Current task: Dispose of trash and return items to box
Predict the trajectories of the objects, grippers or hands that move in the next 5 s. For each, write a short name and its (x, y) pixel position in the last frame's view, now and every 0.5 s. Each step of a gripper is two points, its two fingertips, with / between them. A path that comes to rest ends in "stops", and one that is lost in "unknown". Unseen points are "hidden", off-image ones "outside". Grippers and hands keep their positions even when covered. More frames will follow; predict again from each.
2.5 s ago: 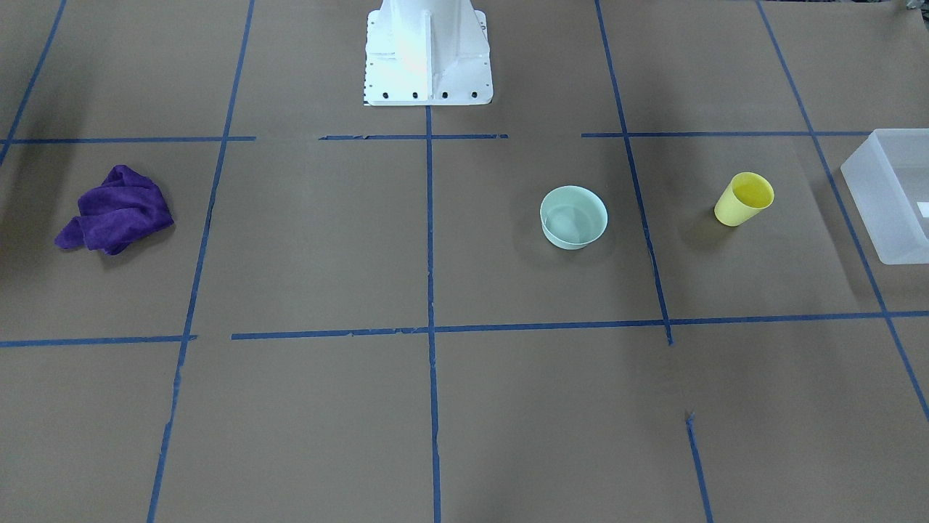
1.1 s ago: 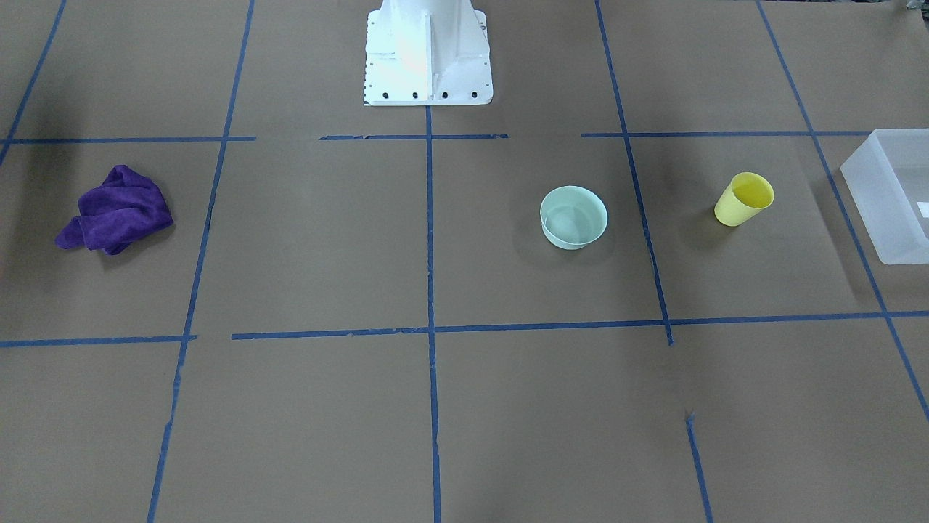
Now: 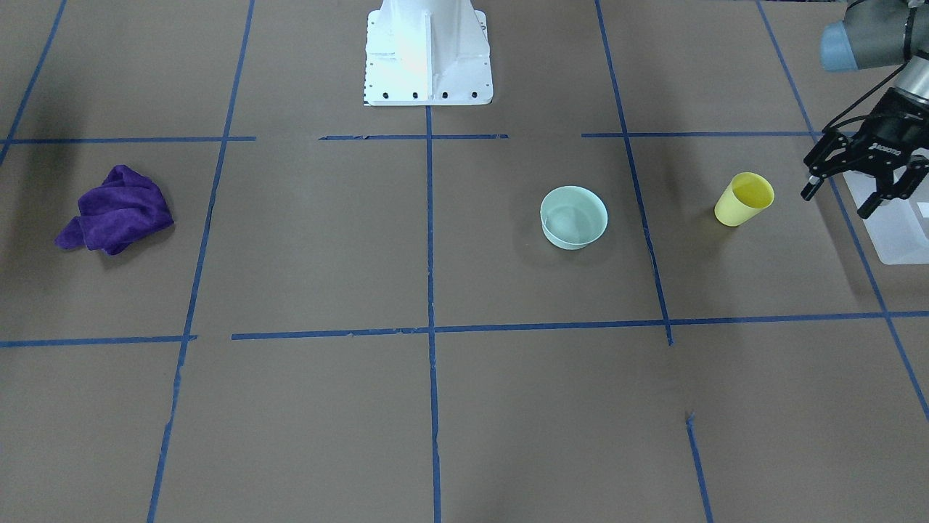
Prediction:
yellow cup: (743, 199) (743, 199) (743, 199) (742, 199) (797, 178) (833, 164) hidden hidden hidden hidden (896, 174)
right gripper: (806, 196)/(862, 215) (781, 195)/(823, 207) (758, 195)/(785, 200) (766, 196)/(771, 199) (825, 178)/(831, 181) (864, 166)/(869, 170) outside outside outside outside (920, 167)/(926, 171)

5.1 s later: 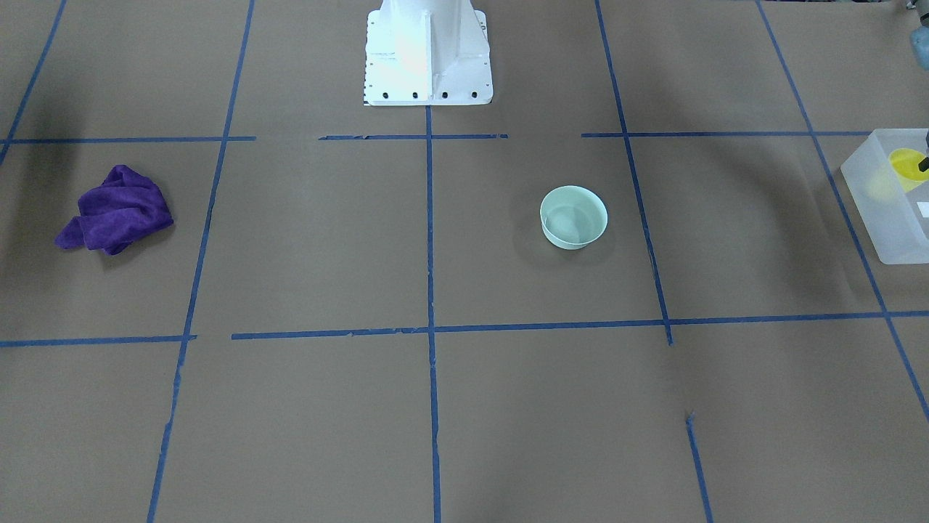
purple cloth: (116, 211) (116, 211) (116, 211) (116, 211) (116, 211) (116, 211) (116, 211) (117, 212) (117, 213) (95, 212) (53, 210)

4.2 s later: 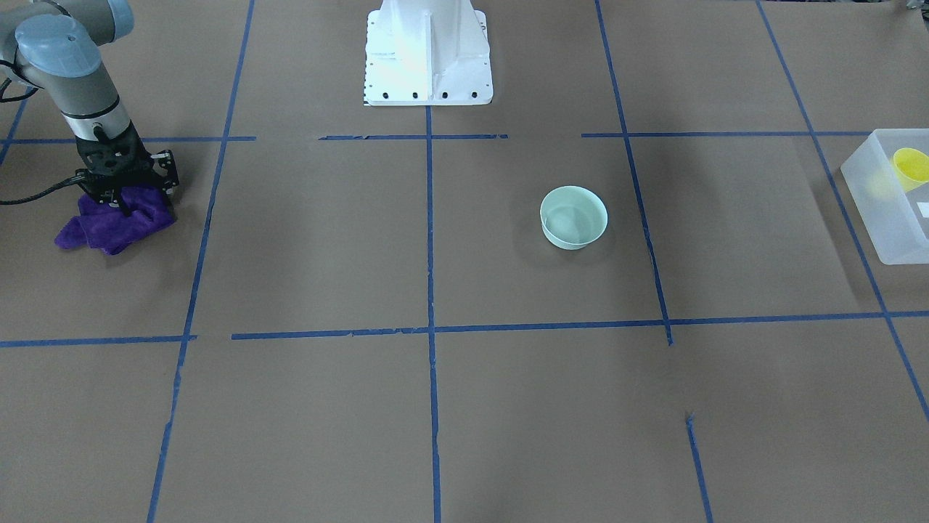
purple cloth: (118, 214) (75, 211) (33, 209) (1, 208) hidden hidden hidden hidden hidden hidden hidden
right gripper: outside outside outside outside outside outside outside (780, 189)/(849, 214) (703, 210)/(761, 221) (624, 224)/(659, 220) (611, 220)/(633, 218)

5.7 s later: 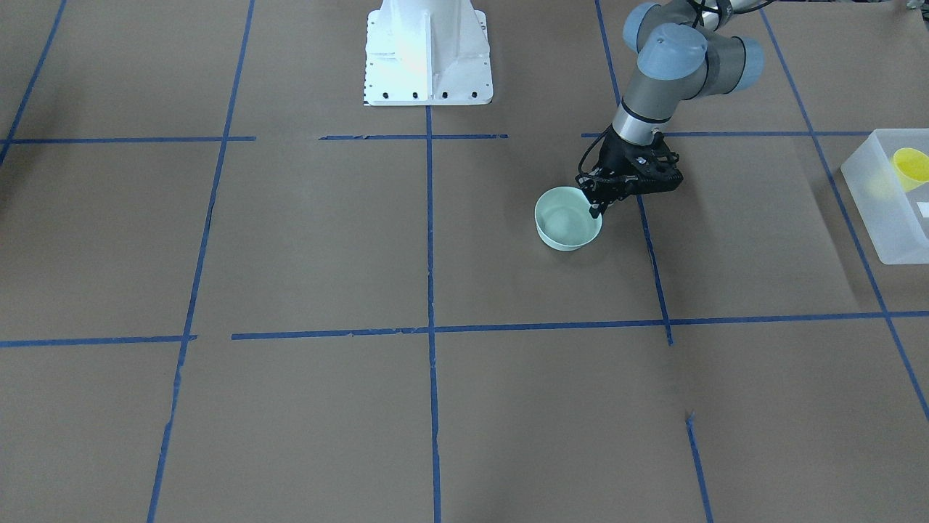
pale green bowl: (568, 219) (642, 204) (808, 197) hidden hidden hidden hidden hidden (927, 211) stops
right gripper: (592, 214)/(597, 215) (673, 204)/(678, 205) outside outside outside outside outside outside outside outside outside

